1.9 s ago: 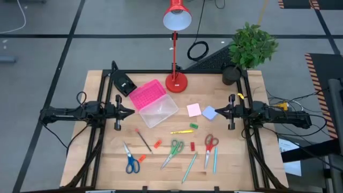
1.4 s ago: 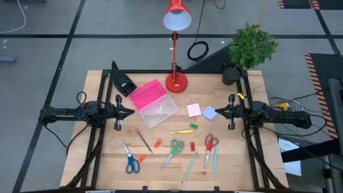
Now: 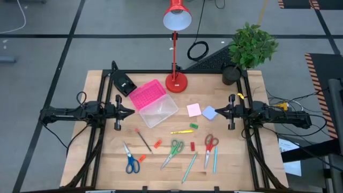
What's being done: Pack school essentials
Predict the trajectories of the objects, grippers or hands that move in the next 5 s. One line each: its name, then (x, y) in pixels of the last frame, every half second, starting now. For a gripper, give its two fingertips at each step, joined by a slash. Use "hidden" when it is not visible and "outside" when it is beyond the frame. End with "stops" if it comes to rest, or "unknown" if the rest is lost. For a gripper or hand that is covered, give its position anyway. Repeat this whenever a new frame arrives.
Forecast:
robot's left gripper: (135, 111)/(135, 113) (135, 111)/(135, 113) (135, 111)/(135, 112) (135, 111)/(135, 112) (133, 110)/(133, 111) (132, 104)/(131, 105) (140, 105)/(140, 106) stops
robot's right gripper: (215, 112)/(215, 112) (215, 112)/(215, 112) (215, 112)/(215, 112) (215, 112)/(215, 112) (215, 112)/(215, 112) (215, 112)/(215, 112) (215, 112)/(215, 112) (215, 109)/(215, 109) (214, 101)/(214, 101) (207, 102)/(207, 102) (204, 105)/(204, 105)

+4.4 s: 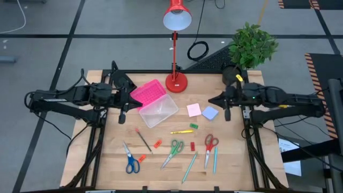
dark pencil with red eraser cap: (144, 141) (144, 141) (144, 141) (144, 141) (144, 141) (144, 141) (144, 141) hidden hidden hidden (148, 148)
robot's left gripper: (143, 104)/(143, 105) (142, 103)/(142, 104) (141, 116)/(141, 117) (140, 132)/(140, 135) (140, 138)/(138, 145) (142, 139)/(140, 144) (144, 136)/(141, 140) (142, 138)/(142, 139) (145, 133)/(145, 133) (155, 111)/(155, 112) (146, 128)/(146, 130)
robot's right gripper: (208, 101)/(208, 101) (204, 104)/(204, 104) (204, 105)/(204, 105) (203, 105)/(203, 105) (203, 105)/(203, 105) (203, 105)/(203, 105) (203, 105)/(203, 105) (203, 105)/(203, 105) (200, 104)/(200, 104) (193, 102)/(193, 102) (193, 108)/(193, 108)

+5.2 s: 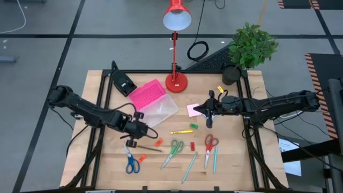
dark pencil with red eraser cap: (148, 148) (148, 147) (148, 147) (148, 147) (148, 146) (149, 146) (150, 147) (156, 140) (159, 119) (160, 105) (158, 105)
robot's left gripper: (144, 131)/(143, 135) (147, 143)/(146, 149) (148, 145)/(147, 151) (146, 143)/(145, 148) (144, 145)/(144, 146) (145, 146)/(145, 146) (147, 148)/(147, 149) (155, 140)/(154, 141) (156, 117)/(156, 118) (156, 102)/(156, 103) (155, 104)/(155, 105)

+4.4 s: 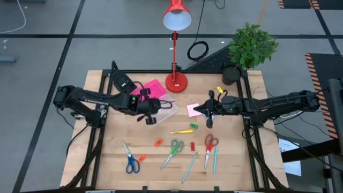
dark pencil with red eraser cap: (160, 105) (158, 105) (156, 105) (154, 106) stops
robot's right gripper: (194, 108)/(194, 108) (194, 108)/(194, 108) (194, 108)/(194, 108) (194, 108)/(194, 108) (194, 108)/(194, 108) (194, 108)/(194, 108) (194, 108)/(194, 108) (193, 116)/(193, 114) (188, 123)/(188, 119) (185, 130)/(184, 125) (184, 135)/(183, 130)

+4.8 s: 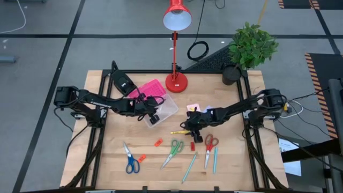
yellow pen: (182, 132) (181, 131) (181, 130) (181, 128) (183, 123) (183, 119) (183, 120) (183, 120) (183, 120) (182, 121) (177, 119)
robot's left gripper: (157, 106)/(158, 108) (157, 106)/(159, 108) (158, 106)/(159, 108) (161, 108)/(163, 110) (169, 111)/(170, 114) (174, 118)/(174, 121) (175, 120)/(175, 126) (181, 115)/(182, 127) (188, 118)/(188, 127) (188, 121)/(188, 124) (187, 122)/(187, 125)
robot's right gripper: (184, 134)/(183, 130) (184, 133)/(183, 130) (184, 132)/(183, 130) (185, 127)/(184, 126) (185, 122)/(185, 121) (184, 120)/(184, 118) (182, 121)/(182, 120) (183, 121)/(182, 119) (182, 121)/(182, 119) (182, 121)/(182, 120) (184, 123)/(183, 118)

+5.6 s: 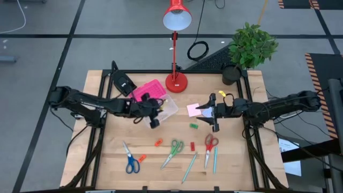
dark pencil with red eraser cap: (154, 108) (154, 108) (154, 108) (154, 108) (154, 108) (154, 108) (156, 110) (160, 114) stops
robot's left gripper: (162, 107)/(162, 109) (153, 110)/(154, 111) (148, 110)/(149, 112) (148, 110)/(149, 112) (148, 110)/(149, 112) (148, 110)/(149, 112) (148, 108)/(150, 111) (154, 108)/(156, 111) (158, 108)/(160, 111) (163, 114)/(164, 118) (165, 123)/(166, 128)
robot's right gripper: (197, 117)/(196, 108) (193, 110)/(194, 102) (191, 110)/(192, 102) (191, 110)/(192, 102) (191, 110)/(192, 102) (191, 110)/(192, 102) (191, 110)/(192, 102) (191, 110)/(192, 102) (191, 110)/(192, 102) (190, 122)/(190, 114) (197, 142)/(198, 135)

